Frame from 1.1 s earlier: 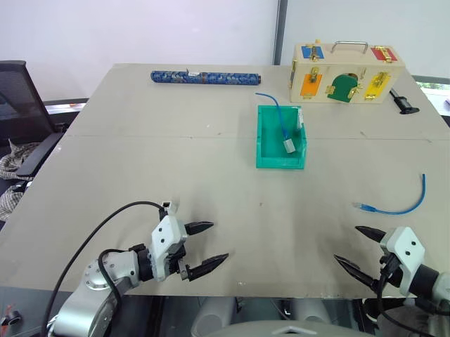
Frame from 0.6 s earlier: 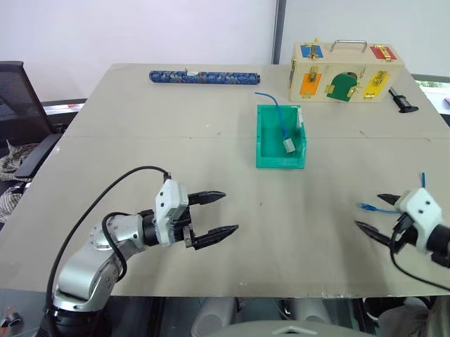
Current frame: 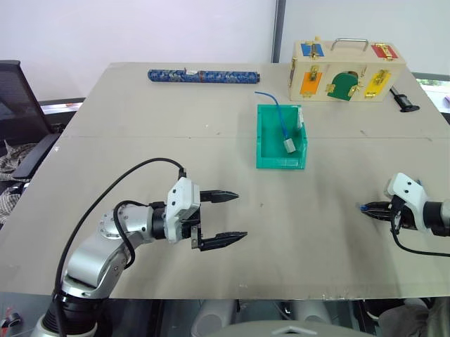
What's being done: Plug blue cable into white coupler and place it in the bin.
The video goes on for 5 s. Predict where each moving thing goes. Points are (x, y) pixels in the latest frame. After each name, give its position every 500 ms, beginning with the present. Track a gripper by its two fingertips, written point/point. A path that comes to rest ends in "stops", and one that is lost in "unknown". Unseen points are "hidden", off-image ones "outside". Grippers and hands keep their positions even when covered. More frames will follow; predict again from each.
blue network cable: (401, 207) (320, 201) (310, 199) (310, 199) (312, 183) (315, 163) (321, 151) (323, 149) stops
left gripper: (239, 196)/(247, 233) (235, 197)/(245, 230) (240, 197)/(250, 228) (264, 189)/(270, 218) (268, 186)/(272, 203) (270, 180)/(272, 185) (269, 170)/(270, 177) (262, 174)/(265, 181) (224, 181)/(227, 197) (186, 189)/(190, 213) (167, 200)/(170, 219)
right gripper: (361, 206)/(361, 211) (278, 199)/(278, 205) (274, 194)/(273, 227) (339, 202)/(319, 234) (323, 201)/(304, 222) (298, 192)/(285, 200) (271, 169)/(268, 172) (276, 170)/(274, 174) (276, 171)/(274, 174) stops

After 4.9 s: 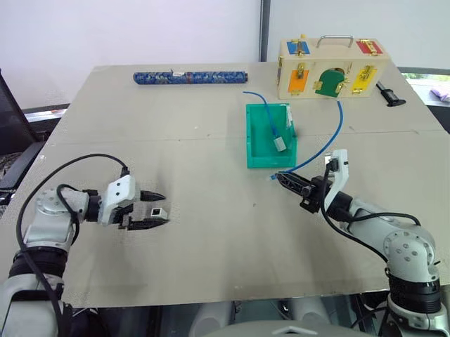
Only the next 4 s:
blue network cable: (323, 149) (323, 146) (309, 135) (276, 133) (265, 137) (255, 142) (244, 134) (239, 103) (234, 72)
white coupler: (160, 214) (175, 207) (237, 197) (260, 193) (261, 193) (262, 194) (264, 182) (269, 154) (275, 126)
left gripper: (167, 198)/(169, 220) (183, 205)/(184, 214) (243, 197)/(246, 205) (263, 192)/(267, 201) (264, 193)/(268, 201) (265, 193)/(268, 201) (267, 182)/(270, 190) (274, 154)/(276, 160) (281, 126)/(282, 131)
right gripper: (278, 173)/(276, 176) (280, 173)/(278, 177) (278, 175)/(276, 181) (269, 178)/(267, 185) (266, 181)/(263, 188) (263, 183)/(262, 189) (272, 182)/(266, 190) (301, 174)/(282, 188) (330, 166)/(298, 186)

